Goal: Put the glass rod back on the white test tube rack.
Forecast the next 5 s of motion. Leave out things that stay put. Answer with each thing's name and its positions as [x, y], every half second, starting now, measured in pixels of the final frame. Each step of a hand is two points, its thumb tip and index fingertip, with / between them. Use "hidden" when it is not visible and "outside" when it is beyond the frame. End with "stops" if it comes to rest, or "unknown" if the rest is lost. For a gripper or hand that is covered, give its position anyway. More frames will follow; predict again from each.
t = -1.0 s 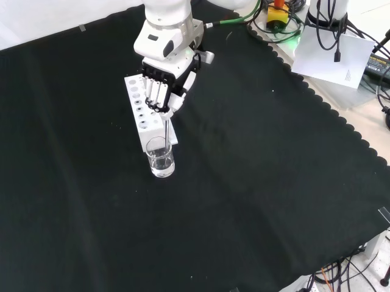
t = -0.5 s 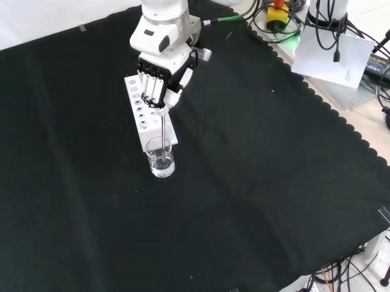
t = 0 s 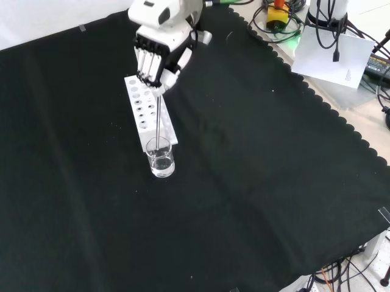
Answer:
glass rod: [158, 119] [151, 90] [143, 61] [143, 45] [150, 49] [148, 54] [145, 56] [144, 56] [144, 59] [145, 60] [144, 62]
white robot hand: [164, 85]/[157, 92] [156, 56]/[148, 62] [148, 27]/[139, 32] [148, 11]/[139, 15] [155, 16]/[146, 21] [153, 21]/[143, 26] [149, 24]/[139, 29] [149, 25]/[139, 30] [148, 27]/[138, 32] [148, 30]/[139, 35] [147, 33]/[138, 37]

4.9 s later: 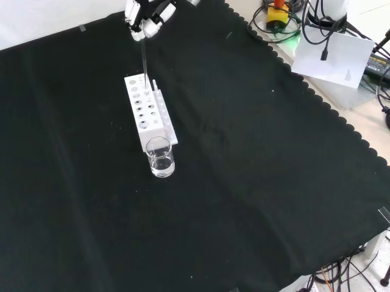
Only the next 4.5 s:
glass rod: [144, 62] [142, 64] [142, 69] [142, 74] [142, 79] [142, 83] [143, 84] stops
white robot hand: [147, 32]/[138, 37] [144, 34]/[135, 39] [143, 40]/[134, 45] [143, 46]/[134, 51] [143, 51]/[133, 56] [143, 56]/[134, 61] [143, 58]/[135, 63] [144, 57]/[134, 61] [144, 51]/[131, 54] [143, 47]/[129, 50]

